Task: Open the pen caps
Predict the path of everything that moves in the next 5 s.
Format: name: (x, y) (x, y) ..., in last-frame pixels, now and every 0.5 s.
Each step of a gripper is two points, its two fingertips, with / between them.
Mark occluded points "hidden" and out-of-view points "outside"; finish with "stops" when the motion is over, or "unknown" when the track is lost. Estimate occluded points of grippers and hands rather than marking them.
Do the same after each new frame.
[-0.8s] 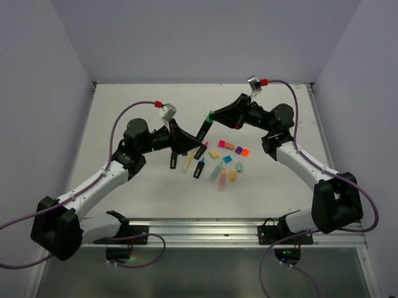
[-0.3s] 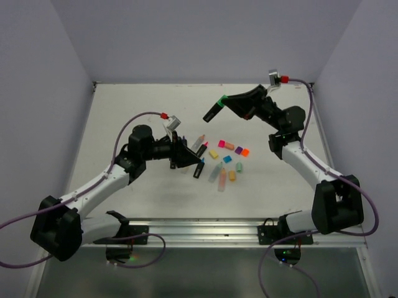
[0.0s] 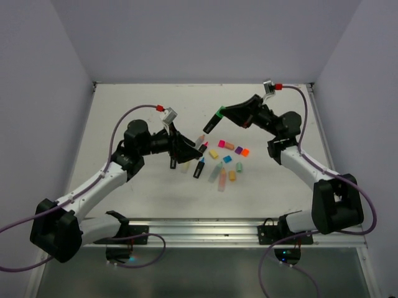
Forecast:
black highlighter with green tip: (212, 124) (202, 134) (199, 138) (197, 141) (198, 139) (193, 163) (183, 143) hidden hidden (163, 149) (163, 149)
bright green pen cap: (221, 112) (209, 122) (205, 127) (204, 129) (205, 128) (241, 82) (242, 109) (254, 140) (254, 146) (255, 153) (255, 155)
robot's left gripper: (195, 144)/(202, 153) (201, 135)/(205, 141) (203, 138)/(204, 139) (201, 141)/(202, 142) (202, 140)/(202, 142) (197, 167)/(198, 168) (180, 145)/(182, 145) (165, 150)/(167, 150) (162, 150)/(164, 150) (160, 148)/(170, 147) (148, 140)/(169, 138)
robot's right gripper: (220, 110)/(221, 109) (207, 121)/(207, 120) (204, 123)/(204, 122) (204, 125)/(204, 124) (206, 124)/(206, 122) (240, 77)/(241, 75) (243, 107)/(245, 107) (253, 139)/(256, 140) (254, 152)/(257, 153) stops

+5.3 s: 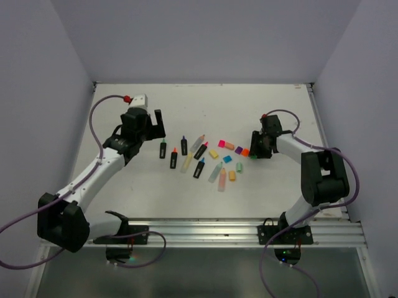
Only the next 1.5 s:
robot's left gripper: (140, 130)/(162, 127) (127, 125)/(151, 123) (91, 111)/(120, 106) (70, 117)/(101, 111)
robot's right gripper: (249, 155)/(258, 156) (254, 141)/(275, 145) (303, 109)/(333, 117) (322, 119)/(355, 127)

